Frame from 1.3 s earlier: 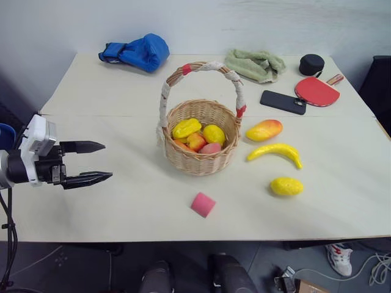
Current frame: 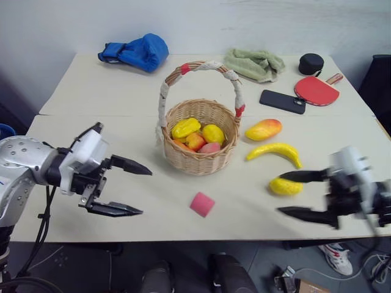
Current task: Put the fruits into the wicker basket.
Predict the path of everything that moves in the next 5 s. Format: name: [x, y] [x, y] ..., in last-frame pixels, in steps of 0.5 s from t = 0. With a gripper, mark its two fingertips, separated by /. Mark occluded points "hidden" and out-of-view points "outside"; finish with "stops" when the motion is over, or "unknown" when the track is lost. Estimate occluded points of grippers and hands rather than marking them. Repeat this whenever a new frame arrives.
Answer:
pink foam block: [203, 204] [214, 196] [228, 186] [293, 173] [319, 181] [339, 188] [339, 188] [339, 188] [336, 183] [328, 179] [329, 179]
yellow lemon: [287, 186] [287, 186] [287, 186] [286, 185] [284, 184] [275, 178] [238, 153] [202, 128] [198, 119] [195, 117] [195, 117]
yellow banana: [276, 151] [276, 151] [276, 151] [275, 151] [273, 149] [273, 149] [273, 149] [273, 149] [269, 147] [263, 143] [234, 137]
yellow-red mango: [264, 130] [264, 130] [264, 130] [263, 130] [261, 128] [259, 128] hidden hidden hidden [250, 123] hidden
wicker basket: [201, 127] [201, 127] [201, 127] [200, 127] [197, 127] [197, 126] [196, 125] [195, 125] [191, 124] [186, 124] [187, 123]
left gripper: [153, 174]/[144, 212] [165, 174]/[153, 213] [176, 165]/[165, 204] [193, 152]/[184, 191] [193, 145]/[186, 183] [192, 138]/[186, 175] [182, 128]/[180, 165] [173, 119]/[174, 156] [183, 121]/[183, 158] [196, 125]/[194, 164] [186, 118]/[186, 156]
right gripper: [278, 176]/[276, 209] [239, 180]/[235, 204] [233, 177]/[227, 193] [287, 165]/[277, 178] [299, 166]/[292, 190] [287, 160]/[282, 188] [247, 139]/[240, 163] [207, 119]/[198, 138] [236, 122]/[227, 139] [275, 136]/[266, 148] [248, 126]/[239, 140]

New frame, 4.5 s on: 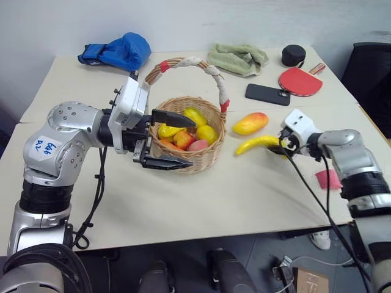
yellow banana: [263, 143] [234, 137] [205, 130] [186, 125] [185, 124] [184, 124] [182, 124] [180, 124] [187, 120] [185, 120] [191, 115]
yellow-red mango: [250, 123] hidden hidden hidden hidden [248, 119] [233, 120] [207, 124] [179, 131] [173, 134] [176, 125]
wicker basket: [186, 124] [187, 123] [187, 123] [188, 122] [185, 122] [183, 122] [181, 122] [180, 123] [188, 122] [186, 121] [190, 114]
left gripper: [196, 125]/[194, 164] [186, 118]/[186, 156] [176, 112]/[179, 149] [170, 107]/[175, 143] [176, 110]/[180, 147] [182, 113]/[185, 151] [179, 112]/[183, 149] [173, 106]/[178, 143] [163, 98]/[169, 133] [164, 96]/[170, 131] [166, 95]/[172, 130]
right gripper: [275, 136]/[266, 148] [248, 126]/[239, 140] [220, 117]/[211, 132] [203, 106]/[195, 122] [225, 109]/[217, 125] [247, 112]/[239, 128] [241, 115]/[232, 133] [221, 118]/[213, 140] [201, 103]/[187, 130] [221, 100]/[202, 114] [234, 101]/[221, 106]

